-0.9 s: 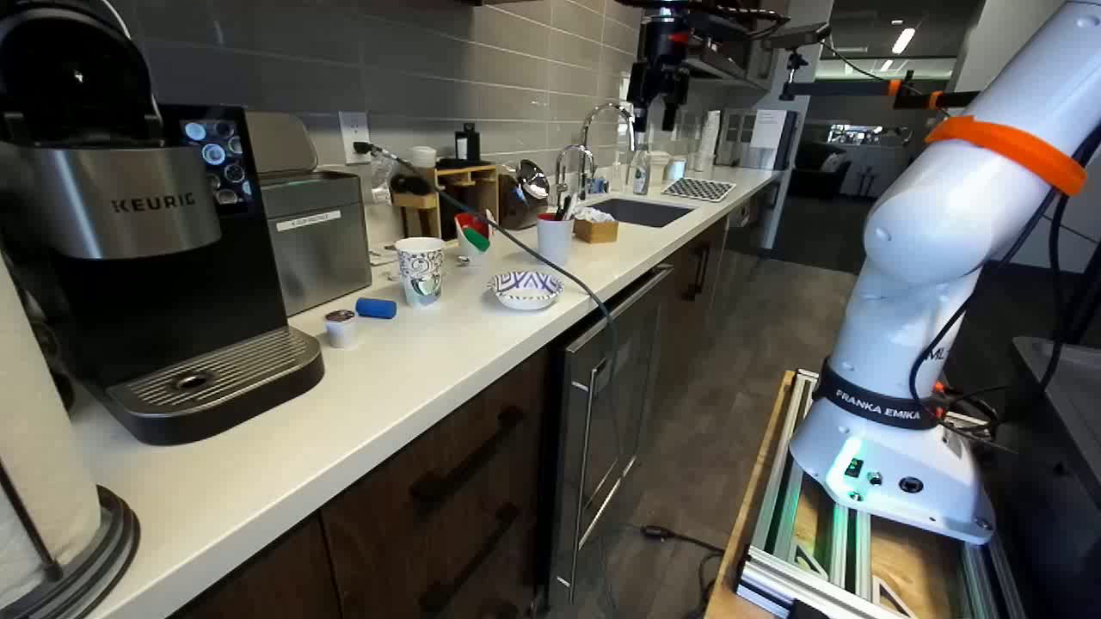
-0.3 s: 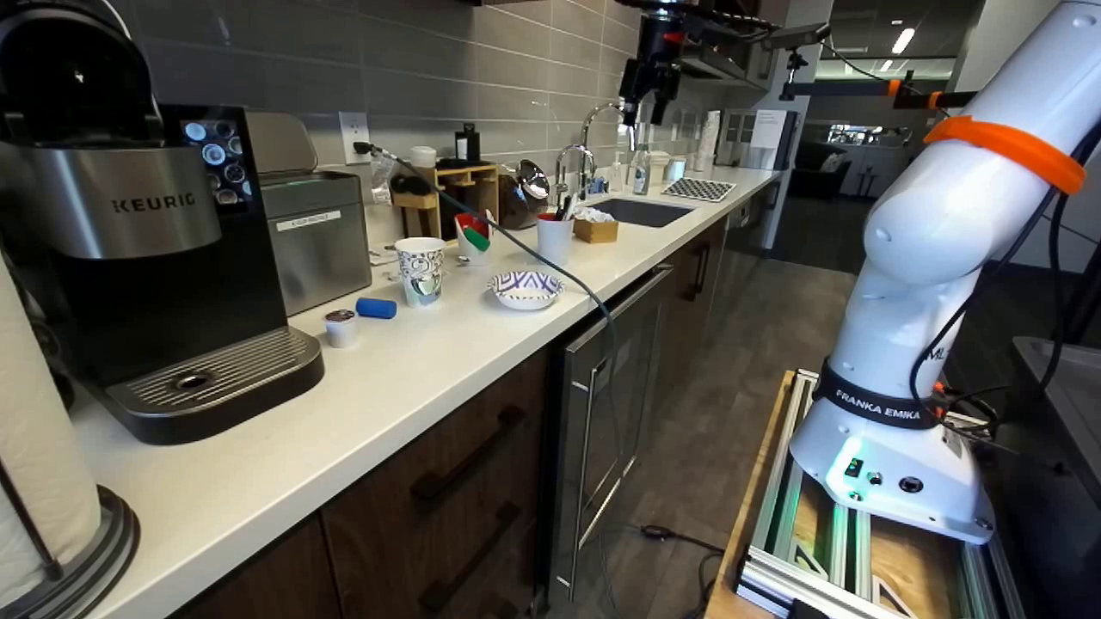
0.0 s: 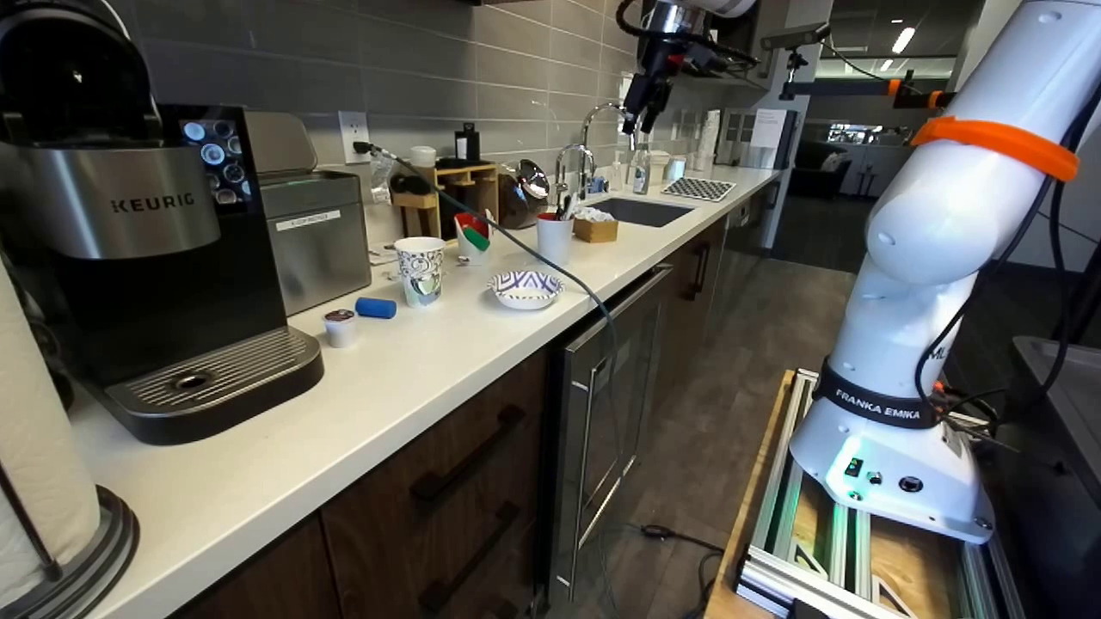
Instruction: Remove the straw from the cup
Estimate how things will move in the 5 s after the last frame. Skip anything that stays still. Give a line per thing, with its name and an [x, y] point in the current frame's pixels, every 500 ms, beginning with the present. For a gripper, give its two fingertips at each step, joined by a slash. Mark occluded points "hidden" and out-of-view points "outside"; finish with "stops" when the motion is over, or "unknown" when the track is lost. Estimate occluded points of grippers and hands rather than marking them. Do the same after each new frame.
gripper: [645, 132]/[628, 134] [624, 144]/[612, 146] [624, 144]/[612, 145] [598, 161]/[591, 159] [591, 195]/[587, 189] [579, 188]/[578, 180] [574, 191]/[574, 183] [575, 199]/[574, 192] stops

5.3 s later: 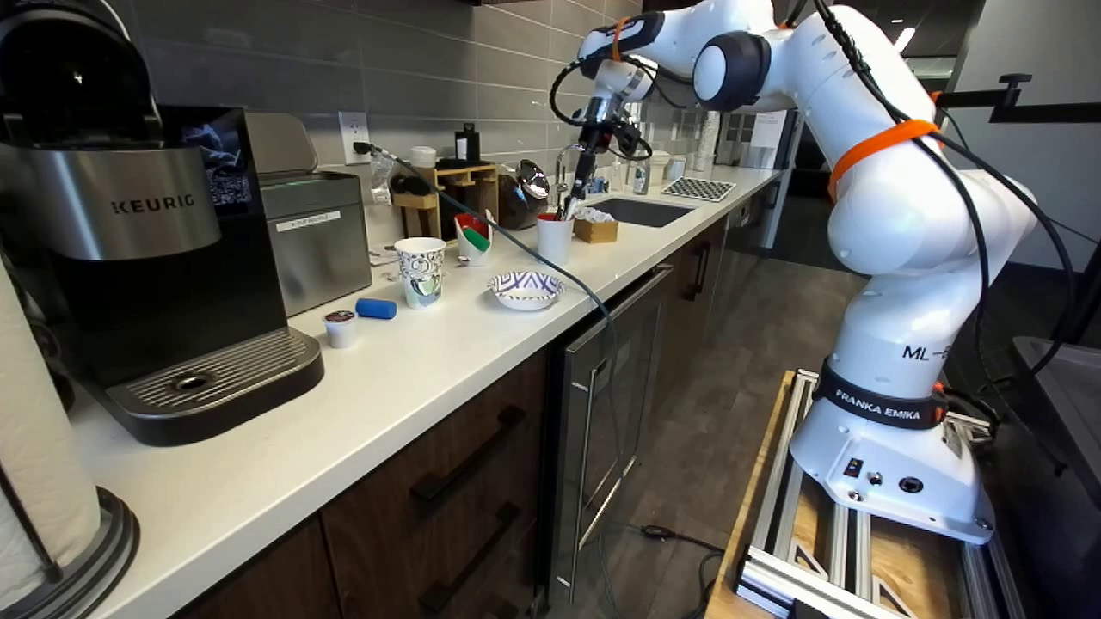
white wrapped straw: [563, 225] [566, 210] [565, 167] [553, 134] [532, 132] [468, 144] [453, 167] [445, 184] [433, 187] [431, 203] [428, 244]
gripper: [577, 199]/[576, 197] [581, 188]/[581, 188] [582, 125]/[582, 125] [563, 96]/[563, 96] [563, 95]/[563, 95] [475, 101]/[476, 101] [465, 123]/[465, 123] [452, 138]/[452, 138] [438, 140]/[439, 140] [436, 157]/[436, 157] [424, 161]/[434, 161]

